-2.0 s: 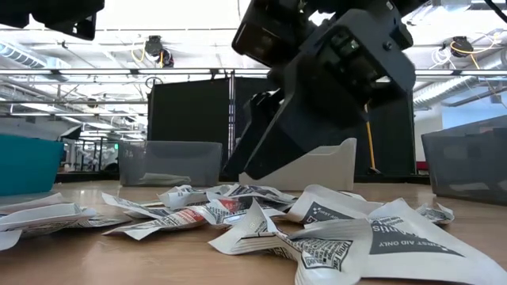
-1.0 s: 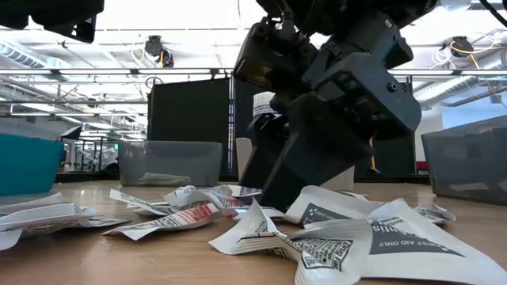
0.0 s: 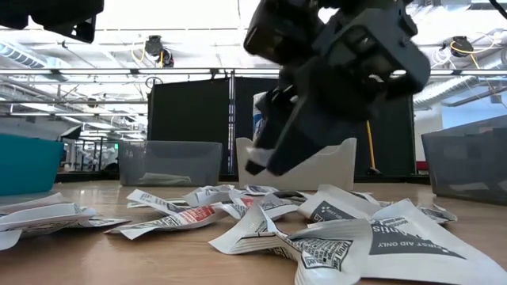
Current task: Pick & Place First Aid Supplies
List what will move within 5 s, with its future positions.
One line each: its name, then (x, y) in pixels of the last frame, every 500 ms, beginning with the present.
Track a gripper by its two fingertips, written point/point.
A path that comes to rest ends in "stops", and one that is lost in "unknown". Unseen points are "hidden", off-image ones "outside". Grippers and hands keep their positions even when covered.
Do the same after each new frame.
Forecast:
small white printed packet: (277, 158) (309, 98) (379, 104) (433, 113) (476, 120) hidden hidden (488, 188) stops
robot's left gripper: (100, 1)/outside (100, 3)/outside (100, 4)/outside (99, 6)/outside (100, 8)/outside (108, 20)/(87, 9) (116, 29)/(98, 20) (136, 3)/outside (165, 5)/outside (164, 25)/(155, 16) (160, 51)/(150, 45)
robot's right gripper: (265, 183)/(249, 183) (300, 117)/(277, 130) (386, 123)/(360, 133) (426, 114)/(405, 122) (502, 142)/(486, 150) (487, 124)/(470, 138) (460, 102)/(439, 119) (424, 55)/(390, 71) (399, 51)/(362, 62) (348, 134)/(320, 136) (346, 183)/(321, 182)

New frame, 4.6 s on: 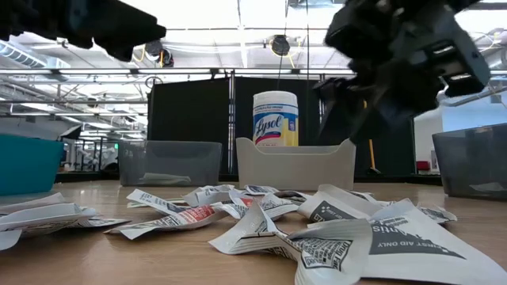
white and green packet: (313, 197) (313, 197) (315, 197) (324, 191) (329, 177) (329, 190) (329, 197) (329, 197) (330, 197) (342, 197) (356, 177)
robot's left gripper: (164, 30)/(155, 21) (159, 54)/(149, 48) (160, 48)/(151, 41) stops
robot's right gripper: (345, 151)/(318, 152) (353, 195)/(328, 192) (364, 219)/(340, 210) (359, 218)/(348, 214) (352, 172)/(347, 172) (341, 144)/(338, 145) (343, 201)/(325, 197) (352, 226)/(334, 219) (353, 227)/(344, 223) (355, 228)/(348, 225) (362, 187)/(359, 187)

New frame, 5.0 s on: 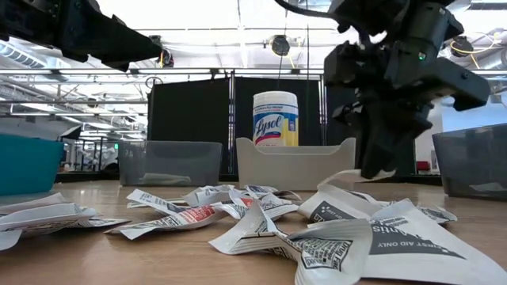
white and green packet: (356, 177) (318, 141) (250, 85) (202, 148) (172, 188) (172, 192) (172, 192) (173, 192) (174, 192) (176, 192) (169, 172)
robot's left gripper: (160, 49)/(151, 42) (161, 48)/(151, 41) (162, 42)/(153, 35) (161, 37)/(151, 30) (157, 64)/(148, 58) (182, 118)/(178, 113) (180, 153)/(177, 151) (176, 187)/(175, 188) (163, 209)/(159, 215) (163, 205)/(162, 207) (163, 198)/(162, 198)
robot's right gripper: (362, 187)/(359, 187) (326, 152)/(324, 152) (262, 102)/(261, 103) (199, 143)/(199, 143) (214, 126)/(213, 126) (318, 79)/(300, 88) (380, 62)/(354, 72) (389, 77)/(361, 85) (389, 75)/(361, 84) (391, 80)/(363, 89) (391, 80)/(363, 88)

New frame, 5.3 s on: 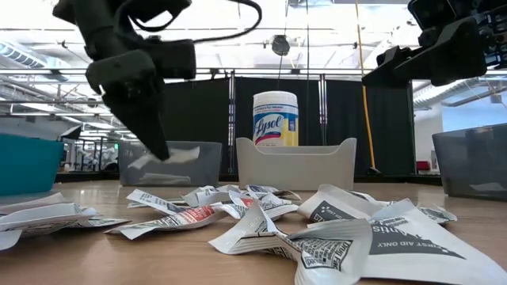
white and green packet: (164, 157) (166, 117) (166, 126) (163, 142) (161, 176) stops
robot's left gripper: (168, 158)/(167, 158) (166, 121)/(166, 121) (165, 128)/(165, 128) (164, 131)/(164, 132) (163, 130)/(165, 132) (160, 104)/(155, 99) outside (189, 82)/(171, 65) (195, 158)/(177, 133) (211, 162)/(196, 142) (201, 193)/(184, 189)
robot's right gripper: (391, 80)/(363, 88) (390, 77)/(362, 86) (390, 76)/(362, 85) (390, 76)/(362, 85) (390, 76)/(362, 85) (389, 73)/(362, 84) (386, 63)/(359, 76) (386, 64)/(360, 76) (387, 66)/(360, 78) (400, 61)/(368, 74) (402, 61)/(369, 75)

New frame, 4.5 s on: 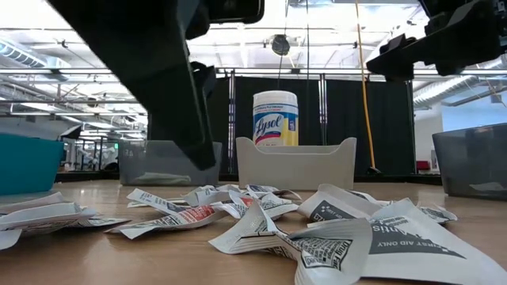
white and red packet: (170, 221) (170, 221) (159, 224) (134, 216) (125, 205) (120, 188) (127, 158) (143, 92) hidden (6, 99) hidden
robot's left gripper: (211, 162)/(196, 142) (201, 193)/(184, 189) (190, 242)/(167, 255) (134, 247)/(107, 264) (129, 232)/(117, 238) (149, 194)/(139, 197) (160, 165)/(153, 166) (124, 93)/(122, 93) (77, 67)/(77, 67) (20, 105)/(21, 105) (15, 127)/(16, 126)

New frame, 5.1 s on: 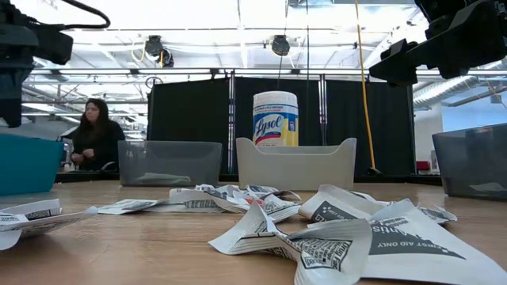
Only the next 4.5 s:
robot's left gripper: (15, 127)/(17, 126) (27, 133)/(31, 132) (51, 121)/(54, 118) (171, 10)/outside (195, 25)/(191, 19) (203, 48)/(201, 44) (204, 60)/(200, 56) (196, 68)/(192, 65) stops
robot's right gripper: (403, 64)/(371, 79) (403, 64)/(370, 79) (403, 65)/(370, 79) (395, 53)/(364, 68) (375, 30)/(348, 47) (355, 93)/(334, 106) (321, 129)/(296, 138) (275, 155)/(259, 161) (271, 189)/(260, 187) (277, 203)/(265, 199)

